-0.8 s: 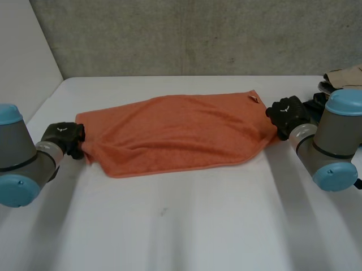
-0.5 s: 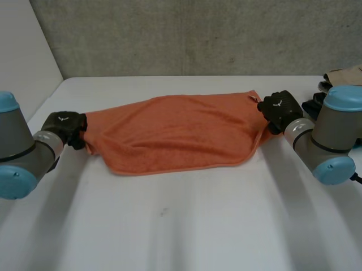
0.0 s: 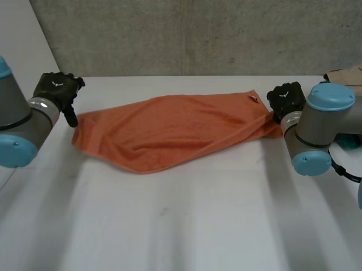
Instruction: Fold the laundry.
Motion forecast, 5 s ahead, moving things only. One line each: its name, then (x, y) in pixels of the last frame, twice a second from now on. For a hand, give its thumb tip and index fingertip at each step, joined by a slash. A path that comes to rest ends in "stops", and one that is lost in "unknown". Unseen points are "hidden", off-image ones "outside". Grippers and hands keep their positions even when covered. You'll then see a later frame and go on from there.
orange towel: (173, 130) (171, 134) (170, 136) (173, 135) (174, 134) (181, 146) (181, 119) (175, 43) (182, 112) (188, 150) (188, 155)
left robot hand: (74, 125)/(84, 85) (72, 164)/(83, 138) (70, 188)/(81, 172) (76, 189)/(93, 167) (82, 182)/(99, 159) (68, 176)/(81, 159) (62, 112)/(67, 97) (43, 26)/(46, 18) (72, 128)/(78, 118) (80, 154)/(87, 142) (84, 150)/(94, 124)
right robot hand: (277, 119)/(270, 100) (276, 125)/(268, 106) (273, 132)/(264, 112) (272, 133)/(263, 114) (272, 135)/(263, 116) (299, 160)/(285, 146) (309, 102)/(299, 82) (315, 26)/(312, 10) (305, 124)/(294, 109) (301, 143)/(287, 125) (286, 126)/(276, 100)

